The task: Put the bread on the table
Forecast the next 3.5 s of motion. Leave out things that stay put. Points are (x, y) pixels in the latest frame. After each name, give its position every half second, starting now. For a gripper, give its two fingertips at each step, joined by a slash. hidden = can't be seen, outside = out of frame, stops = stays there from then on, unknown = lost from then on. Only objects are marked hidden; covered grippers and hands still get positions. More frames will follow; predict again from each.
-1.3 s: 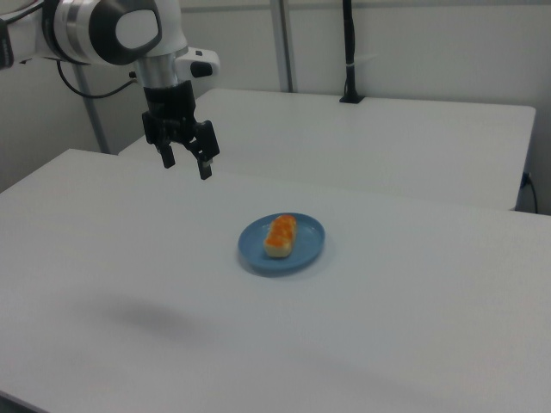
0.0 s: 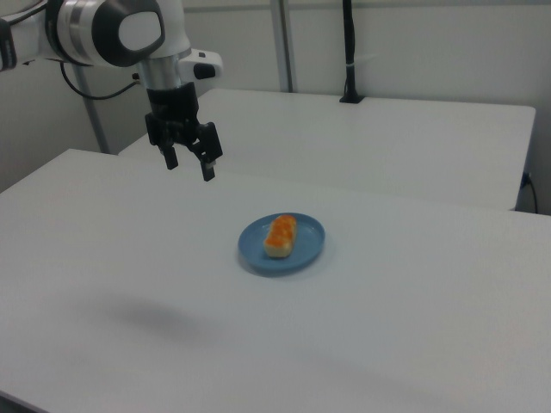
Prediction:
orange-topped bread loaf: (281, 236) (281, 236) (280, 230) (278, 219) (276, 208) (213, 217) (166, 227) (168, 237)
gripper: (210, 178)/(177, 168) (262, 189)/(226, 182) (289, 212)/(255, 207) (297, 239)/(267, 235) (287, 213)/(275, 211) (210, 206)/(195, 204) (181, 233)/(159, 229) (183, 215)/(153, 208)

